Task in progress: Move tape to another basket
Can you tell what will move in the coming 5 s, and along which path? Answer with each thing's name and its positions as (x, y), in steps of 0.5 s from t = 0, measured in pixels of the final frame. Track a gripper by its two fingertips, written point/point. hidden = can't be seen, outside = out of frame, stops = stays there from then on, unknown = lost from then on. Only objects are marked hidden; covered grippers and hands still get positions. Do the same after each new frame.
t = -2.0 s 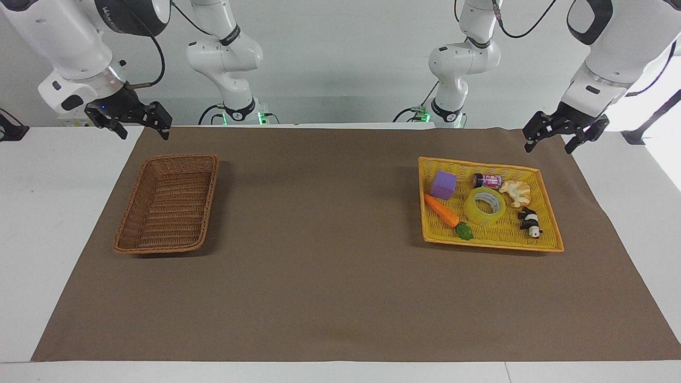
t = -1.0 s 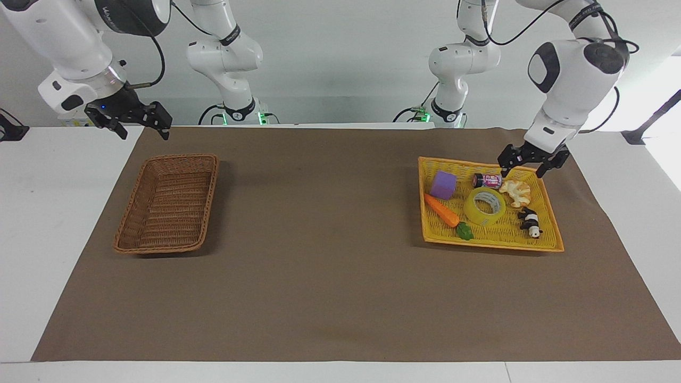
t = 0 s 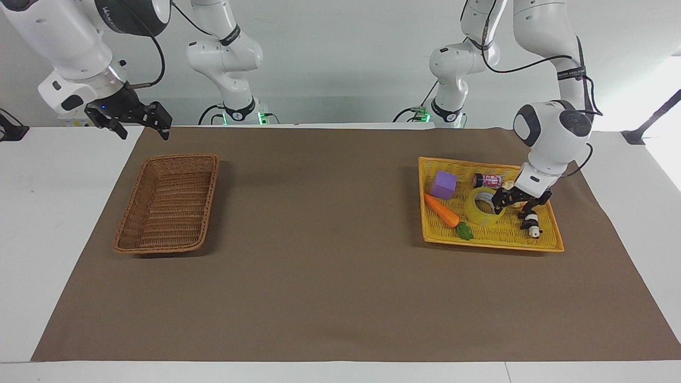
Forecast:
yellow tape roll: (485, 206) (485, 206) (485, 206) (484, 207) (474, 208) (426, 210) (381, 205) (335, 180) stops
robot's left gripper: (499, 213)/(525, 212) (493, 214)/(515, 213) (487, 212)/(508, 211) (493, 212)/(499, 212) (500, 211)/(507, 211) (444, 216)/(450, 215) (389, 211)/(395, 210) (345, 188)/(352, 189) stops
robot's right gripper: (127, 136)/(165, 137) (127, 136)/(165, 137) (127, 136)/(165, 137) (127, 136)/(165, 137) (127, 136)/(165, 137) (127, 136)/(165, 137) (127, 136)/(165, 137) (132, 136)/(171, 136) (179, 136)/(208, 126) (237, 158)/(255, 140) (289, 170)/(307, 153)

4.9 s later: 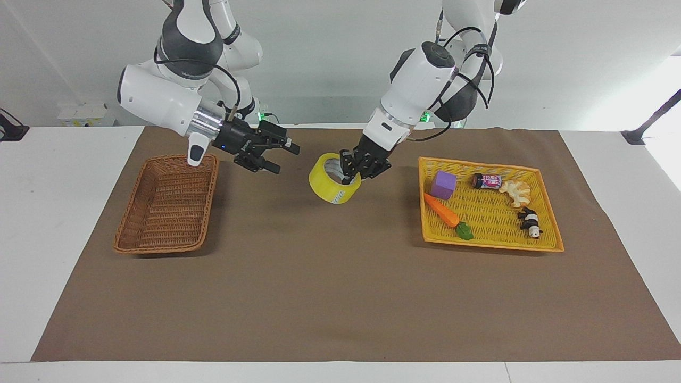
yellow tape roll: (335, 179) (335, 177) (336, 177) (336, 176) (336, 176) (336, 176) (336, 176) (335, 176) (333, 176) (315, 176) (234, 169)
robot's left gripper: (345, 186)/(352, 187) (345, 184)/(353, 185) (346, 184)/(353, 185) (347, 184)/(354, 184) (347, 183)/(354, 184) (347, 183)/(354, 184) (347, 183)/(354, 183) (347, 183)/(354, 183) (344, 176)/(363, 177) (403, 180)/(432, 178) (492, 189)/(524, 188)
robot's right gripper: (281, 170)/(299, 152) (306, 172)/(323, 159) (309, 173)/(326, 161) (319, 169)/(337, 155) (318, 170)/(336, 156) (324, 169)/(335, 161) (324, 169)/(335, 160) (324, 169)/(335, 160) (322, 170)/(333, 162) (304, 170)/(314, 161) (226, 165)/(233, 157)

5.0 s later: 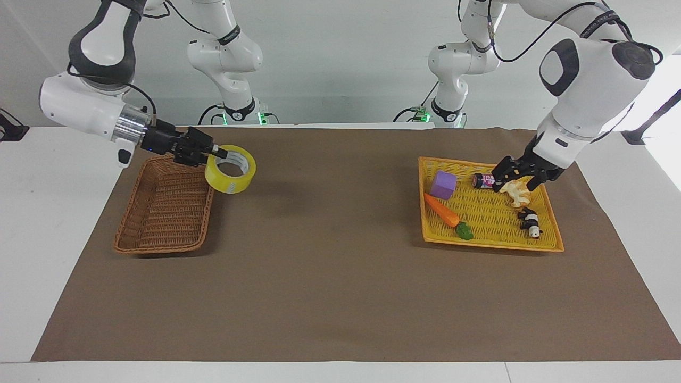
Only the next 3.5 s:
yellow tape roll: (230, 169) (178, 167) (178, 178) (178, 185) (174, 191) stops
robot's left gripper: (496, 189)/(528, 188) (516, 188)/(548, 186) (540, 179)/(572, 175) (532, 169)/(567, 166) (531, 162)/(565, 160) (530, 162)/(565, 160) (532, 162)/(566, 160) (536, 164)/(572, 163)
robot's right gripper: (222, 164)/(229, 156) (169, 163)/(175, 155) (169, 175)/(175, 168) (170, 180)/(176, 173) (153, 184)/(167, 171) (146, 179)/(168, 164) (145, 163)/(177, 154) (122, 143)/(158, 139)

